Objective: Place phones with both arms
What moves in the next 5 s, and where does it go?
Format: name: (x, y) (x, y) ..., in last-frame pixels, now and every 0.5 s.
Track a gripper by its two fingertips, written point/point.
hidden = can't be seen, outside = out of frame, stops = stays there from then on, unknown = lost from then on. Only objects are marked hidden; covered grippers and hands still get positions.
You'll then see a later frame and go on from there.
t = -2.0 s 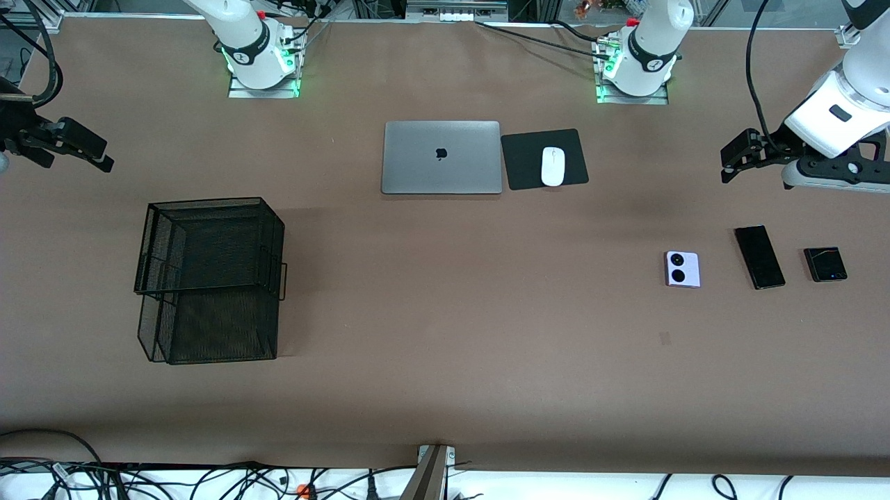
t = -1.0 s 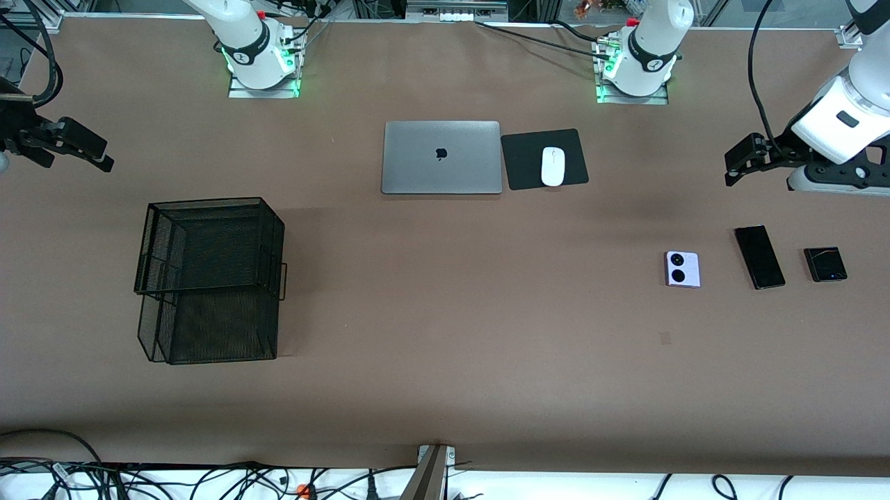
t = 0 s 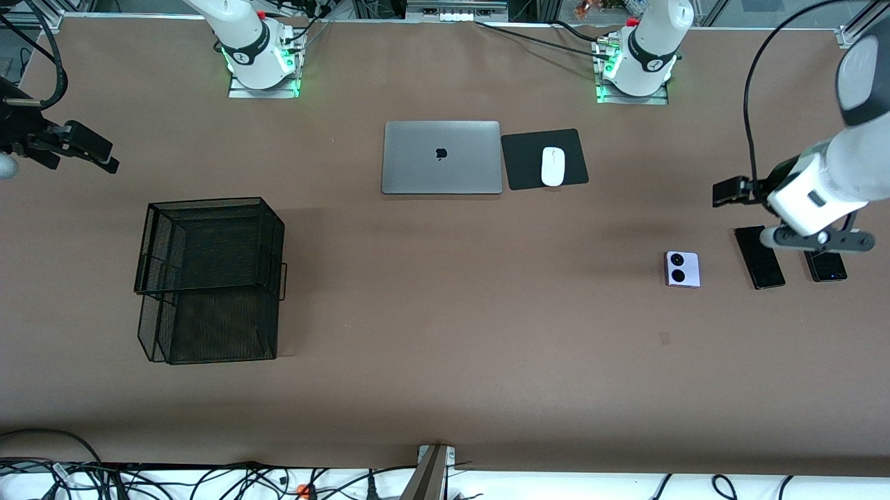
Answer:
lavender folded phone: (683, 269) (683, 269) (683, 269) (683, 269) (683, 269) (683, 269) (686, 276) (651, 280) (584, 281) hidden hidden
robot's left gripper: (716, 202)/(768, 206) (703, 241)/(749, 244) (680, 263)/(720, 267) (669, 268)/(706, 272) (666, 268)/(701, 272) (664, 267)/(694, 270) (673, 278)/(704, 282) (651, 278)/(686, 288) (528, 265)/(562, 275) (448, 252)/(478, 257) (440, 253)/(475, 257)
robot's right gripper: (59, 165)/(113, 169) (66, 168)/(119, 172) (77, 168)/(129, 172) (94, 173)/(144, 176) (100, 167)/(149, 169) (125, 166)/(170, 165) (125, 173)/(169, 174) (127, 181)/(172, 182) (127, 181)/(172, 182) (134, 182)/(179, 183) (156, 182)/(201, 184)

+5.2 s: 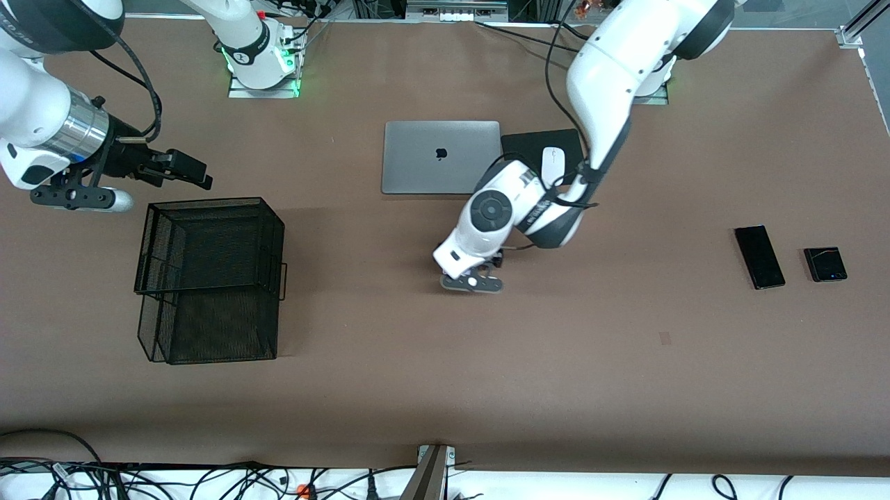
robot's left gripper: (445, 260)/(481, 263) (540, 275)/(583, 276) (669, 265)/(716, 261) (743, 244)/(798, 243) (732, 243)/(787, 243) stops
robot's right gripper: (162, 182)/(207, 185) (197, 190)/(241, 197) (296, 225)/(336, 239) (357, 231)/(397, 244) (415, 237)/(454, 248) (436, 253)/(471, 264) (442, 252)/(477, 262) (439, 261)/(474, 270) (443, 266)/(478, 272) stops

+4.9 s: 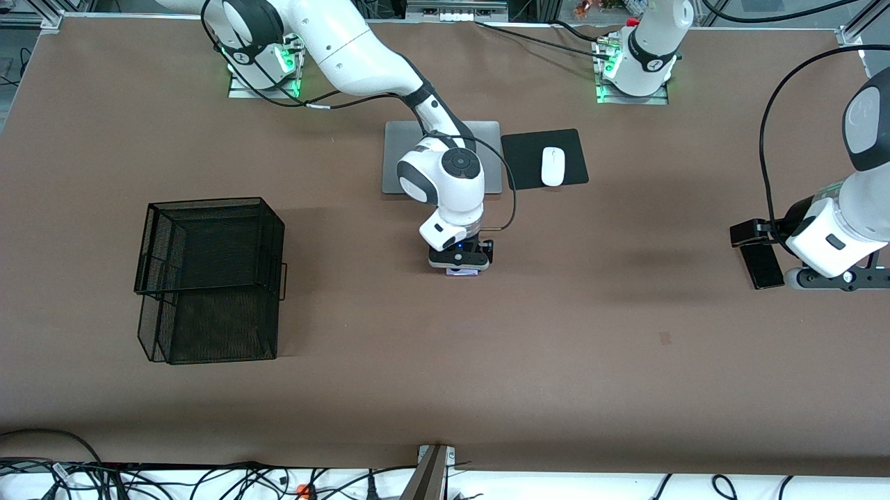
lavender folded phone: (462, 258) hidden hidden hidden hidden (277, 272) (218, 259) (159, 245) (140, 241) (153, 248) (166, 253)
long black smartphone: (759, 257) (759, 257) (759, 257) (759, 257) (759, 257) (764, 257) (779, 258) (794, 258) (756, 264) (653, 264) (562, 251)
robot's left gripper: (735, 240)/(788, 240) (762, 235)/(812, 229) (778, 254)/(818, 246) (764, 264)/(800, 260) (747, 261)/(781, 259) (744, 258)/(774, 255) (749, 261)/(777, 259) (777, 257)/(810, 258) (739, 263)/(776, 272) (638, 259)/(674, 268) (547, 246)/(581, 253)
robot's right gripper: (445, 268)/(476, 270) (434, 270)/(466, 272) (427, 267)/(461, 270) (398, 279)/(434, 280) (332, 288)/(370, 284) (247, 289)/(286, 280) (193, 271)/(229, 260) (133, 254)/(169, 248) (121, 252)/(158, 251) (137, 257)/(173, 258) (150, 263)/(186, 264)

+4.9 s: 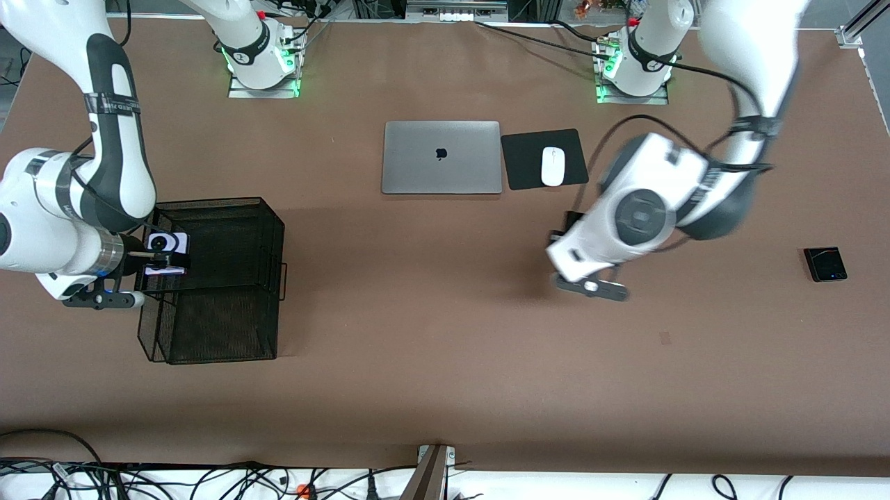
long black smartphone: (574, 251) (489, 250) (455, 251) stops
robot's left gripper: (561, 247)/(596, 255) (473, 245)/(505, 247) (442, 248)/(471, 248) (435, 251)/(470, 251) (498, 262)/(540, 260) (616, 265)/(664, 261) (736, 277)/(789, 270) (833, 277)/(884, 270) (832, 276)/(875, 273) (823, 276)/(861, 276) (809, 271)/(845, 272)
robot's right gripper: (149, 262)/(185, 264) (152, 264)/(186, 265) (147, 265)/(187, 266) (144, 248)/(184, 249) (170, 232)/(205, 239) (270, 233)/(306, 248) (376, 239)/(417, 244) (398, 245)/(437, 247) (431, 249)/(468, 248) (440, 245)/(476, 243) (439, 249)/(474, 244)

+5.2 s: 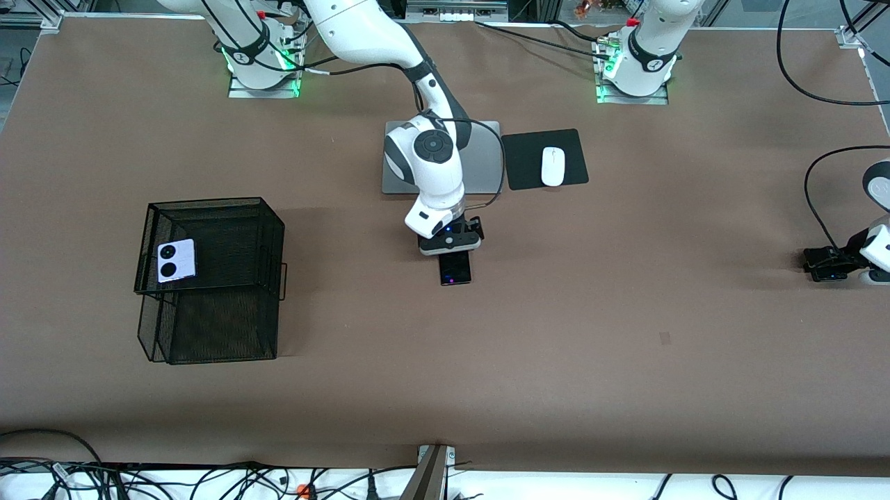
long black smartphone: (453, 253) (453, 253) (453, 253) (456, 254) (456, 254) (452, 256) (426, 266) (364, 274) (277, 268) (222, 256) (206, 247)
black folded phone: (825, 264) (826, 263) (838, 265) (866, 264) (872, 265) (833, 276) (787, 279) (733, 271) (631, 264) (560, 264) hidden
robot's left gripper: (807, 269)/(842, 270) (809, 265)/(841, 268) (815, 265)/(847, 269) (846, 268)/(884, 273) (867, 255)/outside (812, 271)/(860, 289) (769, 274)/(813, 296) (719, 260)/(757, 279) (600, 242)/(633, 261) (495, 267)/(527, 276) (433, 252)/(463, 260)
robot's right gripper: (434, 254)/(470, 249) (431, 256)/(466, 252) (436, 256)/(471, 252) (441, 258)/(471, 255) (441, 257)/(470, 254) (435, 259)/(464, 257) (414, 267)/(446, 264) (346, 278)/(380, 274) (254, 274)/(291, 268) (193, 255)/(230, 248) (189, 251)/(223, 246)

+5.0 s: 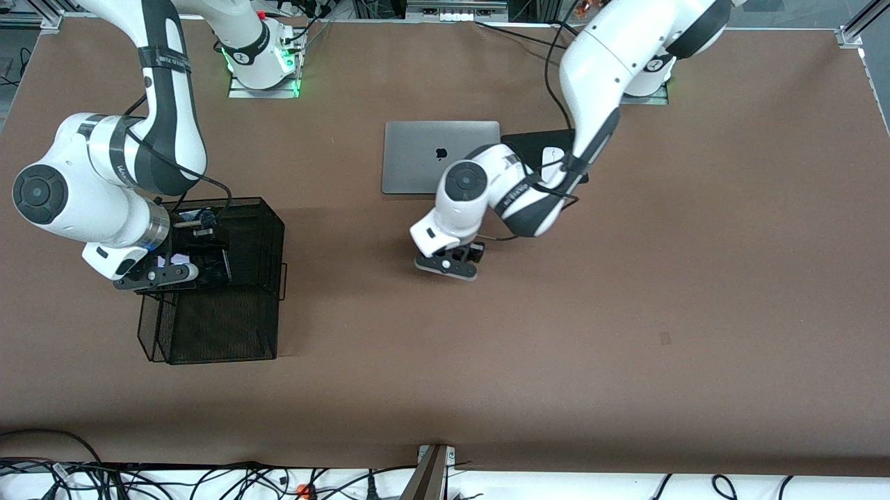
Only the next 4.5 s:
long black smartphone: (206, 247) (213, 245) (220, 244) (223, 244) stops
robot's left gripper: (433, 252)/(463, 260) (427, 249)/(456, 255) (422, 250)/(457, 257) (463, 260)/(505, 262) (571, 259)/(622, 252) (642, 238)/(697, 239) (747, 211)/(805, 211) (744, 190)/(801, 194) stops
robot's right gripper: (189, 251)/(223, 246) (201, 243)/(235, 242) (213, 241)/(246, 240) (202, 249)/(235, 249) (202, 250)/(235, 251) (201, 253)/(235, 253) (195, 255)/(235, 255) (204, 233)/(244, 238) (294, 227)/(331, 238) (361, 228)/(399, 235)

